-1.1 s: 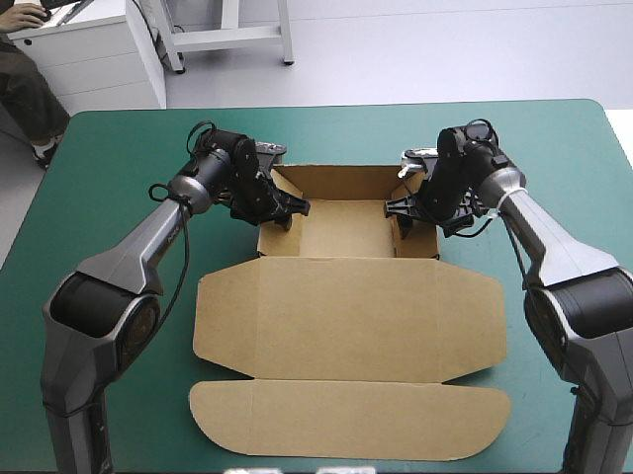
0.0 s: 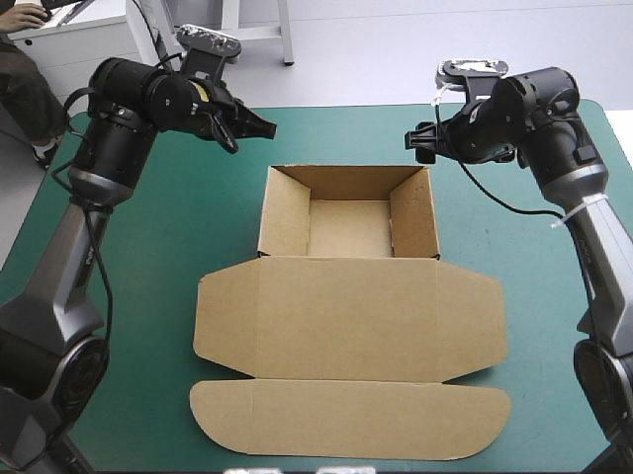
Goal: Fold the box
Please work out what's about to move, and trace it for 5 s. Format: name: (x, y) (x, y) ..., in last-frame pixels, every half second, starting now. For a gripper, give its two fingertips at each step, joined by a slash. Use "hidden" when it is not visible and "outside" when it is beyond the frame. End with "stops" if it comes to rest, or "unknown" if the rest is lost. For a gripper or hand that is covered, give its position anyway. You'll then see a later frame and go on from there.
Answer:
brown cardboard box: (350, 318) (350, 318) (350, 318) (350, 318) (348, 319) (361, 306) (453, 235) (520, 220) (532, 237) stops
left gripper: (269, 136)/(231, 151) (204, 220)/(148, 231) (138, 305)/(65, 311) (90, 370)/(2, 371) (94, 370)/(4, 369) (95, 374)/(6, 372) (94, 379)/(6, 375) (95, 382)/(7, 377) (96, 383)/(8, 377) (97, 378)/(8, 373) (98, 368)/(8, 366)
right gripper: (425, 162)/(484, 160) (416, 188)/(472, 186) (407, 214)/(460, 213) (398, 233)/(450, 232) (412, 233)/(430, 232) (427, 217)/(435, 215) (546, 168)/(554, 168) outside (620, 185)/(631, 199) (594, 182)/(625, 190) (545, 190)/(600, 186)

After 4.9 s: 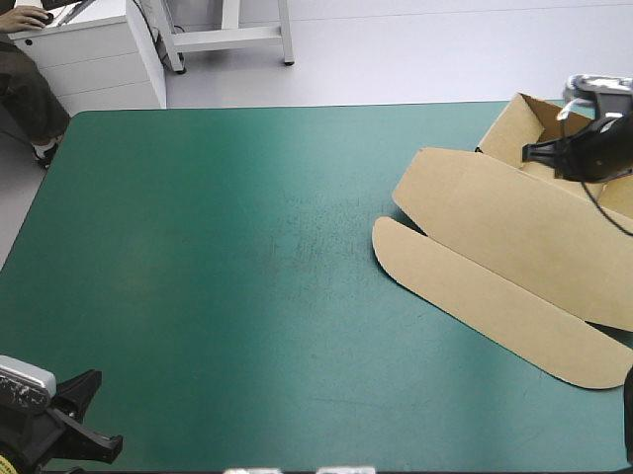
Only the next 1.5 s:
left gripper: (98, 371)/(8, 368) (97, 355)/(6, 358) (99, 352)/(7, 362) (100, 351)/(8, 365)
right gripper: (558, 178)/(613, 178) (493, 238)/(544, 222) (517, 300)/(577, 296) (533, 339)/(600, 344)

